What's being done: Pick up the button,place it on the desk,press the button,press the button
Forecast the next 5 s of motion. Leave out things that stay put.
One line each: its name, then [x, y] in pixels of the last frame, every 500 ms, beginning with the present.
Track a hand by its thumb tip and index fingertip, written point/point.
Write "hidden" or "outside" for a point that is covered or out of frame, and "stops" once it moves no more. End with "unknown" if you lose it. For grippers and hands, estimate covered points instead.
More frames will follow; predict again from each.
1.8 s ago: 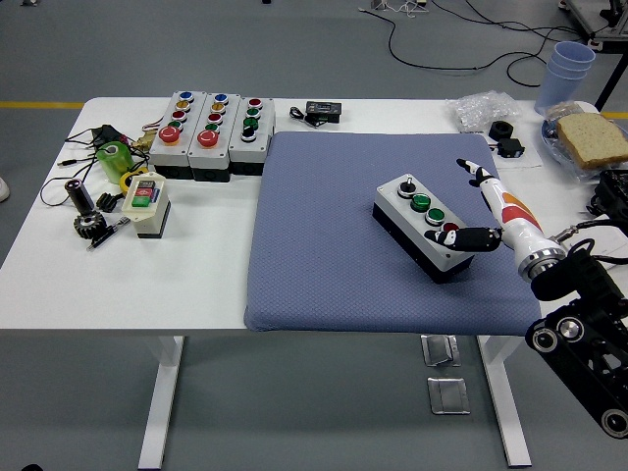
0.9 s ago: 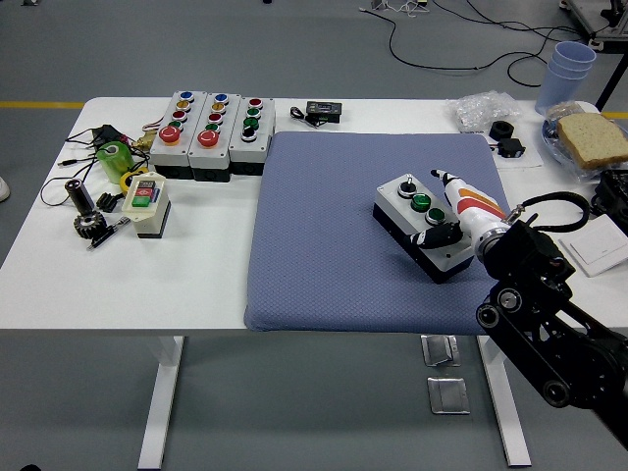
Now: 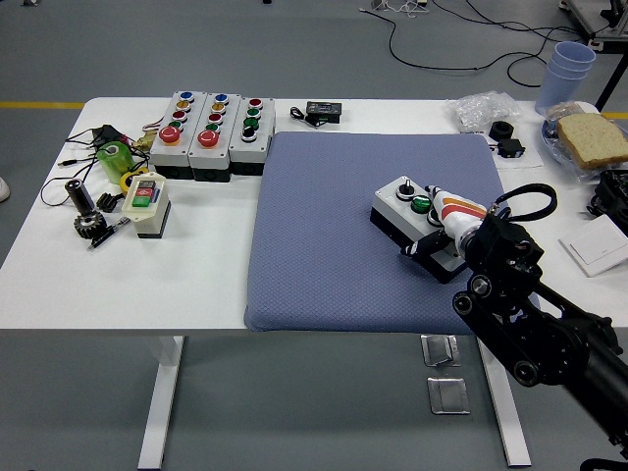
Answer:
grey four-control button box: [421, 230] [418, 230] [417, 217] [379, 221] [356, 244] [358, 253] [362, 253] [366, 249] stops
white and black robot hand: [402, 252]/[426, 188] [407, 250]/[426, 192] [408, 240]/[426, 180] [371, 251]/[369, 185] [358, 274]/[337, 209] [361, 282]/[338, 218] [361, 283]/[341, 218] [365, 276]/[337, 208] [361, 261]/[332, 188] [391, 214]/[375, 159] [410, 215]/[395, 187]

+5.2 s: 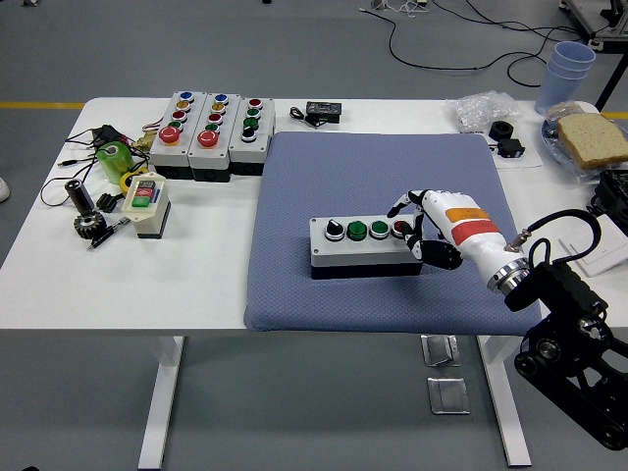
white and black robot hand: [407, 235]/[389, 215] [413, 231]/[398, 222] [416, 240]/[402, 226] [414, 243]/[402, 228] [408, 239]/[395, 225] [392, 233]/[378, 221] [391, 243]/[377, 229] [391, 247]/[378, 233] [395, 232]/[388, 197] [395, 215]/[409, 162] [441, 183]/[459, 144]

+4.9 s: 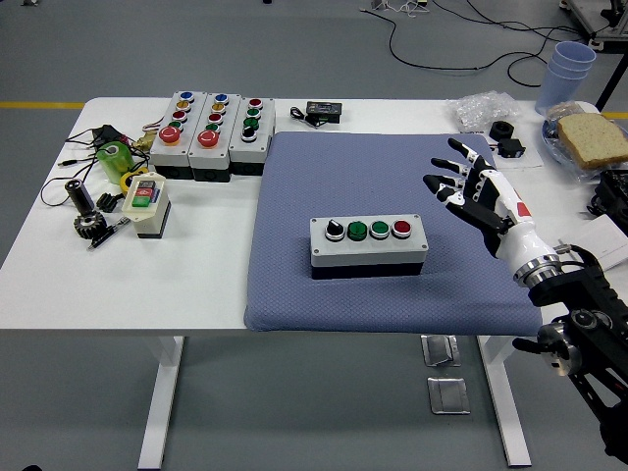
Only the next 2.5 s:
white and black robot hand: [425, 179]/[449, 140] [504, 199]/[496, 159] [517, 211]/[504, 176] [527, 214]/[511, 181] stops

